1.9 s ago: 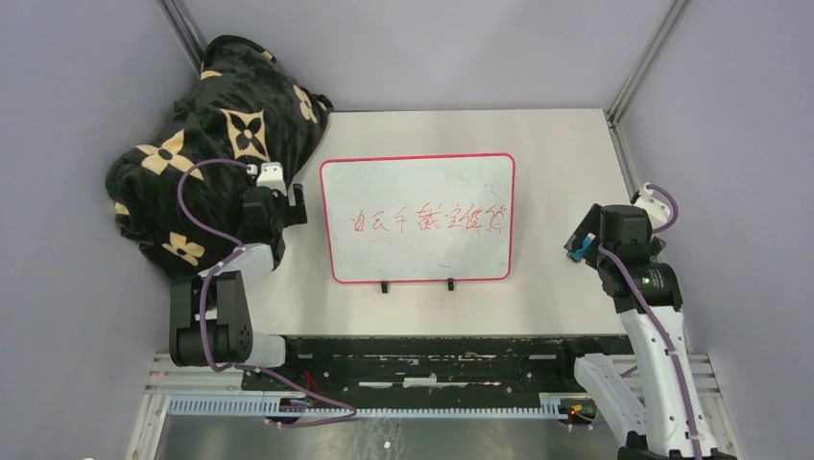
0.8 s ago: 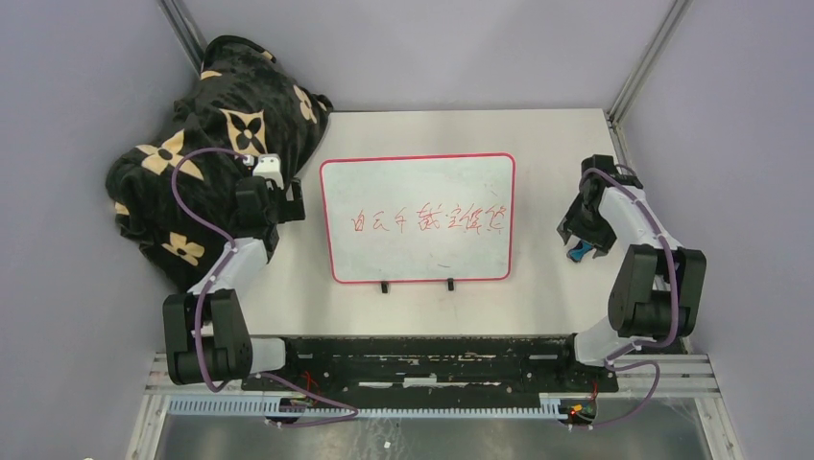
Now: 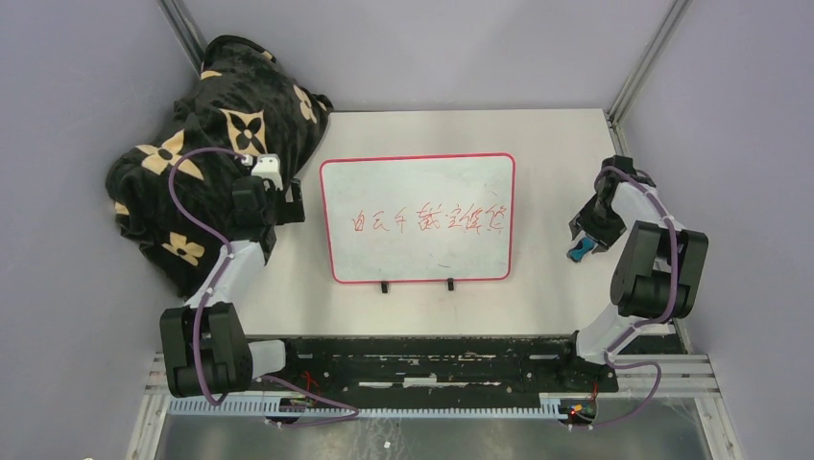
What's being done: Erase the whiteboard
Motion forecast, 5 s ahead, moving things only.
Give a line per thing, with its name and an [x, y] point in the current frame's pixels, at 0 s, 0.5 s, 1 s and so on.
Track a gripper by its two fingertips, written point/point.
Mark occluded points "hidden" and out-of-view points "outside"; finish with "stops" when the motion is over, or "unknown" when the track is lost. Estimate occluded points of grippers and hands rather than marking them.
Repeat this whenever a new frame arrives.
blue eraser: [581, 249] [581, 249] [578, 248] [565, 238] [556, 238] [550, 237] [547, 234] [546, 233] [545, 232] [540, 225] [520, 212]
robot's left gripper: [265, 204]/[299, 202] [265, 205]/[299, 204] [266, 205]/[300, 204] [268, 170]/[298, 172] [287, 151]/[301, 157] [311, 155]/[318, 164] [324, 167]/[327, 177] [334, 173]/[336, 181] stops
robot's right gripper: [575, 237]/[593, 250] [571, 247]/[585, 258] [575, 249]/[578, 251] [561, 231]/[564, 233] [558, 242]/[562, 243] [548, 241]/[552, 242] [545, 237]/[549, 238] [544, 237]/[548, 238] [544, 237]/[548, 238] [539, 228]/[543, 229] [489, 219]/[493, 218]

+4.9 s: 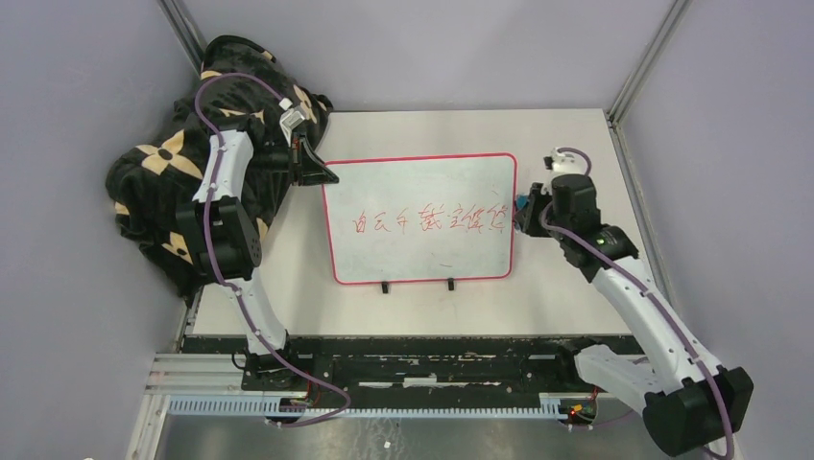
robot's right gripper: [518, 215]/[521, 215] [444, 216]/[448, 214] [361, 229]/[365, 227] [380, 219]/[383, 217] [461, 191]/[465, 190] [381, 219]/[385, 217] [369, 225]/[373, 223] [452, 197]/[456, 196] [362, 232]/[365, 230] [367, 230]/[370, 228] [426, 190]/[430, 189]

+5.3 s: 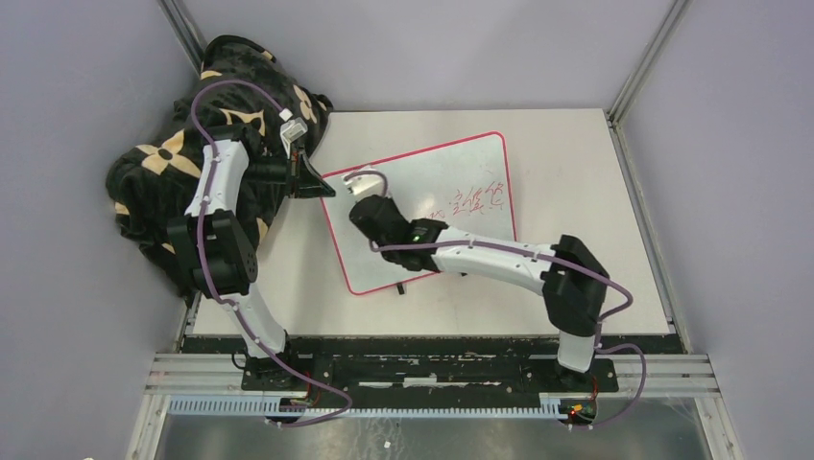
blue eraser: hidden hidden hidden hidden hidden hidden hidden [434, 210] [453, 200] [505, 188] [485, 187]
robot's right gripper: [380, 212]/[383, 210] [361, 224]/[364, 222] [463, 188]/[467, 187] [412, 220]/[416, 218] [363, 247]/[367, 245] [446, 203]/[449, 201] [481, 195]/[485, 194] [436, 212]/[439, 210] [447, 207]/[450, 206] [508, 190]/[512, 190] [489, 191]/[492, 191]

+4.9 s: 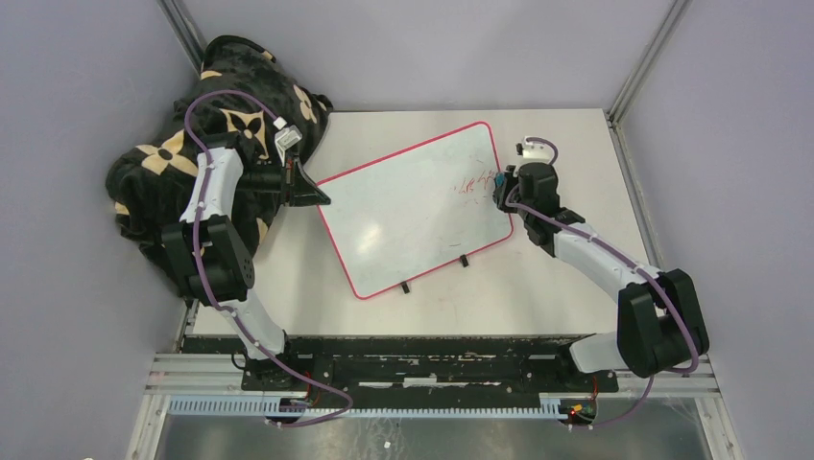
blue eraser: [501, 188] [446, 183] [462, 172] [477, 166] [448, 169] [475, 157] [467, 159] [472, 150] [481, 143] [478, 166] [471, 153]
robot's right gripper: [497, 191]/[501, 191] [443, 188]/[446, 187] [461, 177]/[465, 176] [479, 170]/[482, 169] [443, 174]/[447, 173] [482, 160]/[485, 160] [472, 163]/[476, 162] [468, 155]/[472, 155] [484, 144]/[488, 143] [479, 175]/[483, 174] [471, 154]/[474, 153]

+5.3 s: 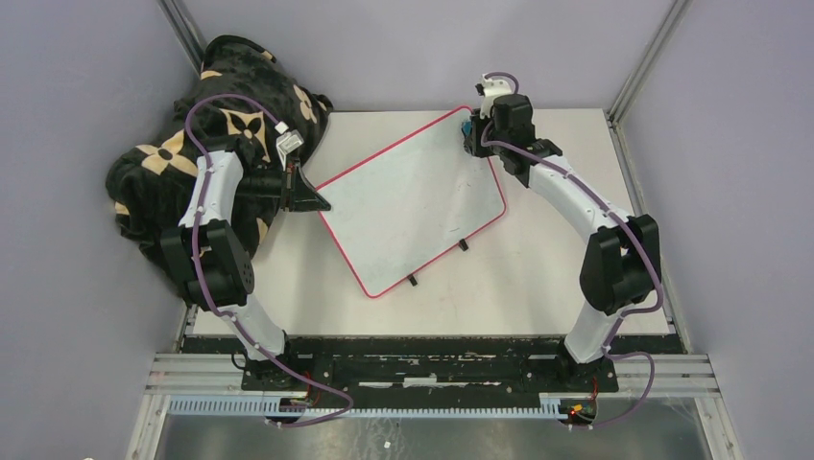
blue eraser: [468, 135] [483, 151] [461, 160] [447, 158] [461, 155] [464, 161] [456, 175] [471, 179] [448, 189] [452, 188] [457, 188]
robot's right gripper: [470, 140]/[474, 139] [483, 156]/[487, 155] [472, 167]/[475, 166] [445, 165]/[448, 164] [482, 149]/[486, 149] [453, 172]/[457, 171] [451, 181]/[454, 180] [485, 179]/[489, 178] [433, 202]/[437, 201] [472, 183]/[476, 183] [456, 191]/[459, 191]

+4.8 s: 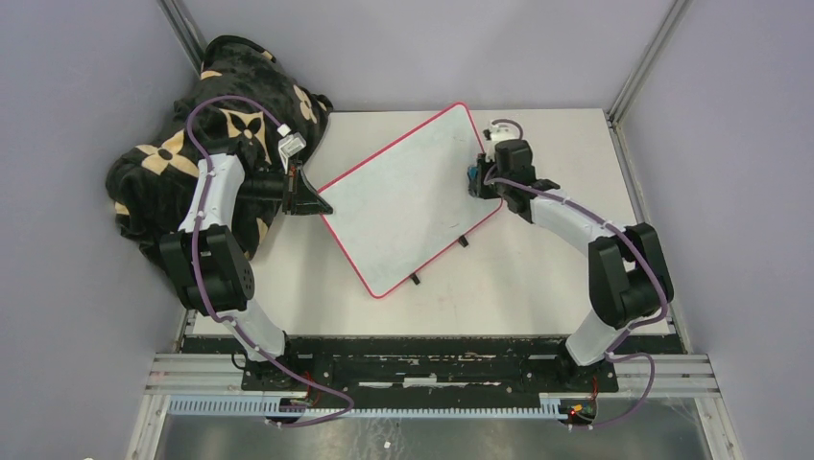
blue eraser: [473, 179] [427, 204] [440, 197] [488, 178] [495, 177] [504, 187] hidden hidden hidden [542, 250] [542, 250]
robot's left gripper: [334, 208]/[334, 209] [333, 208]/[334, 209] [335, 208]/[335, 209] [335, 208]/[335, 209] [334, 200]/[338, 217] [309, 184]/[324, 196] [275, 171]/[306, 179] [257, 185]/[292, 189] [271, 230]/[303, 231] [283, 244]/[312, 247] [283, 237]/[313, 243]
robot's right gripper: [472, 185]/[475, 184] [414, 217]/[417, 215] [447, 197]/[451, 196] [491, 181]/[495, 181] [496, 182]/[500, 182] [504, 193]/[508, 193] [519, 196]/[523, 196] [533, 201]/[537, 202] [532, 226]/[540, 228] [524, 242]/[545, 247] [534, 232]/[558, 238]

